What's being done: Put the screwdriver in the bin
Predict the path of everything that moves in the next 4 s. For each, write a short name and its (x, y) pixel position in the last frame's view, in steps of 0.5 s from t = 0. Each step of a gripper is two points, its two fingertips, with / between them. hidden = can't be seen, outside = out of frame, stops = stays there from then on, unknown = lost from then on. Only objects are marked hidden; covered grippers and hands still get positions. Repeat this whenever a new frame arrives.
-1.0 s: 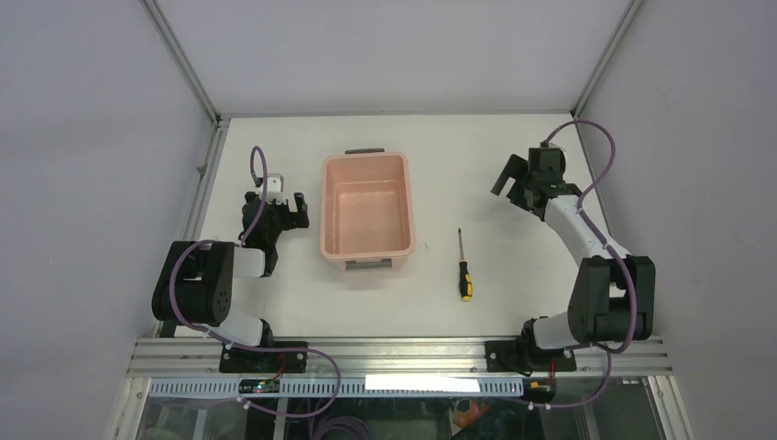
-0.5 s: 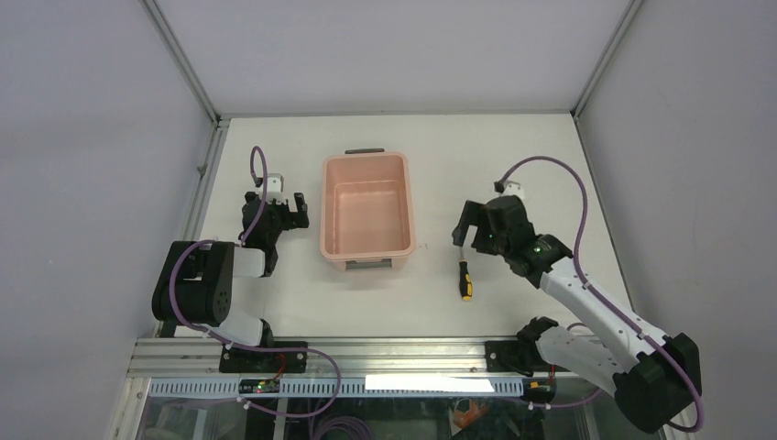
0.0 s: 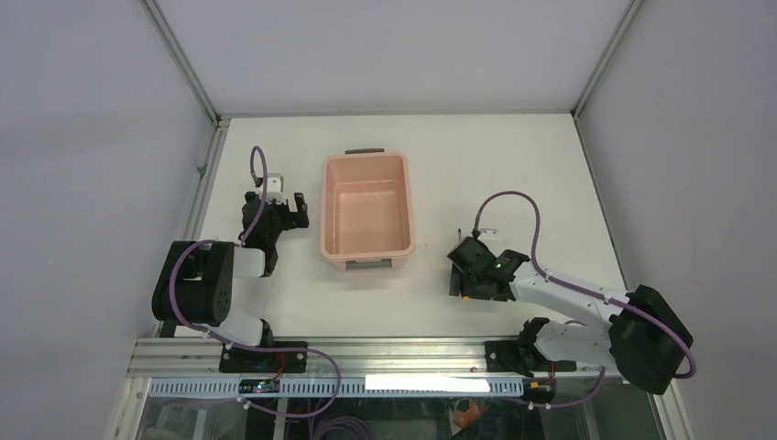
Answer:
black and yellow screwdriver: (464, 266) (469, 250) (470, 195) (408, 174) hidden hidden hidden (353, 230) (358, 230)
robot's right gripper: (457, 290)/(488, 293) (470, 284)/(477, 284) (466, 220)/(475, 221) (404, 199)/(414, 198) (365, 210)/(374, 208) (366, 251)/(375, 250) (354, 239)/(380, 234) (417, 184)/(455, 185) (473, 205)/(511, 211)

